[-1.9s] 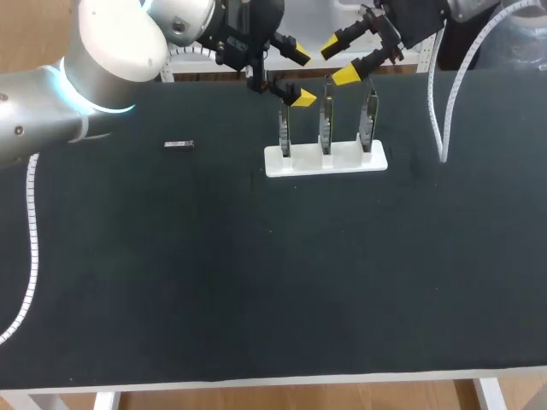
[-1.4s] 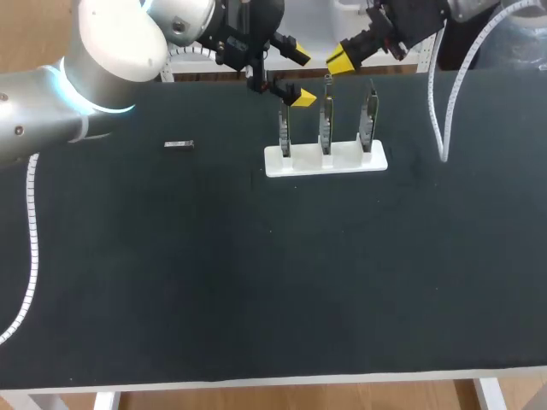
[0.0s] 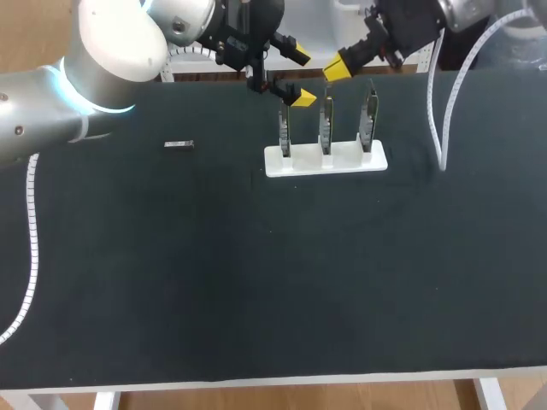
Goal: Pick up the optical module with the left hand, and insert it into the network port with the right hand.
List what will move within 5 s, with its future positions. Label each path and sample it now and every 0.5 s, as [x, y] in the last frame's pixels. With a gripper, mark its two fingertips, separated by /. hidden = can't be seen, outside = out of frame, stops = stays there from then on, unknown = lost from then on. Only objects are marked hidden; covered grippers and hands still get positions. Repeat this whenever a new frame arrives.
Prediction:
robot's right gripper: [326, 75]/[325, 75] [327, 85]/[327, 85] [326, 88]/[326, 88] [328, 83]/[328, 83] [348, 78]/[348, 78] [378, 74]/[378, 74] [384, 73]/[381, 69] [390, 80]/[375, 60] [404, 81]/[387, 57] [408, 83]/[390, 59] [409, 84]/[391, 61]

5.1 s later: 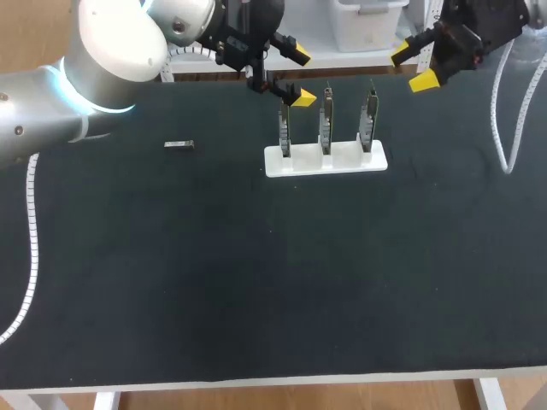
robot's right gripper: [410, 86]/[392, 62] [413, 90]/[395, 68] [419, 93]/[399, 71] [419, 90]/[399, 67] [428, 92]/[405, 68] [436, 99]/[412, 74] [427, 105]/[407, 75] [419, 99]/[403, 67] stops

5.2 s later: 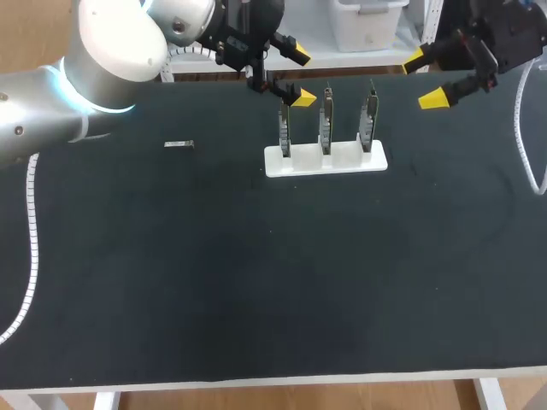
robot's left gripper: [307, 62]/[311, 99] [307, 62]/[311, 99] [307, 62]/[311, 99] [307, 62]/[311, 99] [307, 62]/[311, 99] [290, 56]/[291, 94] [244, 73]/[245, 109] [228, 78]/[229, 117] [226, 74]/[224, 115] [184, 92]/[184, 126] [186, 99]/[187, 133]

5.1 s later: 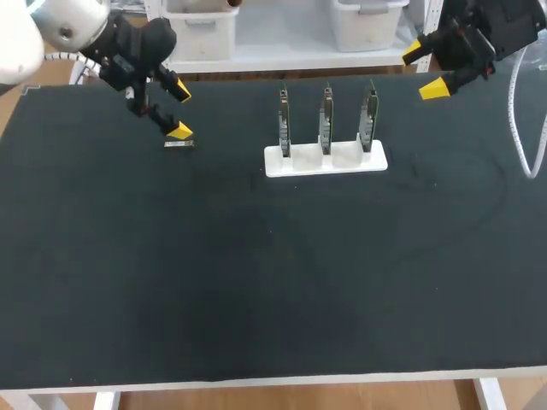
robot's left gripper: [186, 99]/[187, 133] [168, 109]/[173, 139] [149, 126]/[155, 154] [156, 115]/[161, 143] [162, 119]/[166, 143] [158, 114]/[166, 139] [159, 124]/[167, 149] [168, 127]/[175, 152] [168, 127]/[175, 153] [168, 125]/[175, 152] [163, 130]/[170, 157]

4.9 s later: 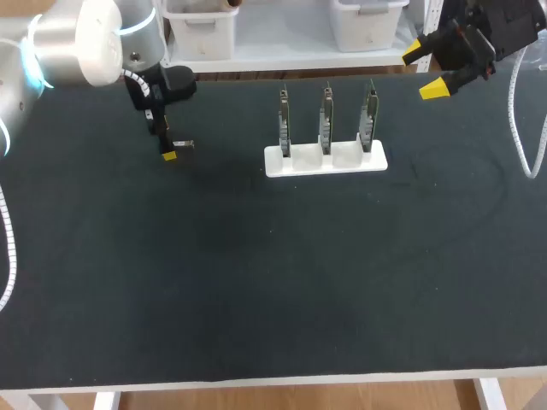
silver optical module: [179, 144] [179, 144] [179, 144] [179, 144] [179, 143] [185, 133] [191, 123] [191, 122] [192, 124] [194, 99] [194, 83]
robot's left gripper: [164, 129]/[171, 156] [163, 128]/[169, 156] [165, 128]/[171, 157] [165, 129]/[170, 157] [165, 139]/[166, 150] [166, 142]/[167, 146] [176, 132]/[176, 136] [179, 130]/[178, 134] [179, 131]/[178, 135] [193, 111]/[192, 115] [188, 90]/[187, 95]

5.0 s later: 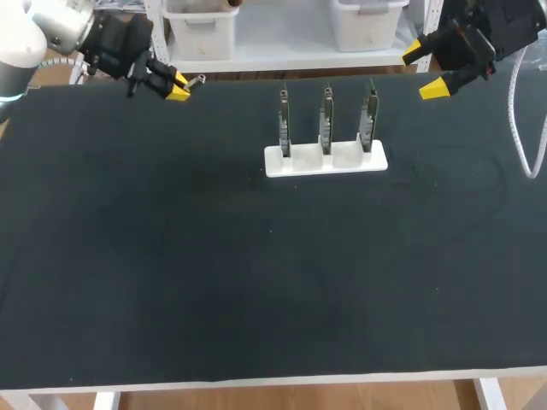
silver optical module: [194, 83] [197, 87] [197, 87] [213, 73] [244, 62] [261, 61] [263, 63] [263, 66] [267, 65] [285, 63] [309, 61]
robot's left gripper: [188, 90]/[187, 95] [190, 95]/[189, 100] [190, 95]/[189, 100] [207, 81]/[206, 86] [239, 72]/[238, 77] [253, 73]/[252, 78] [257, 75]/[255, 80] [256, 76]/[255, 82] [256, 77]/[255, 82] [271, 69]/[271, 74] [299, 72]/[299, 78]

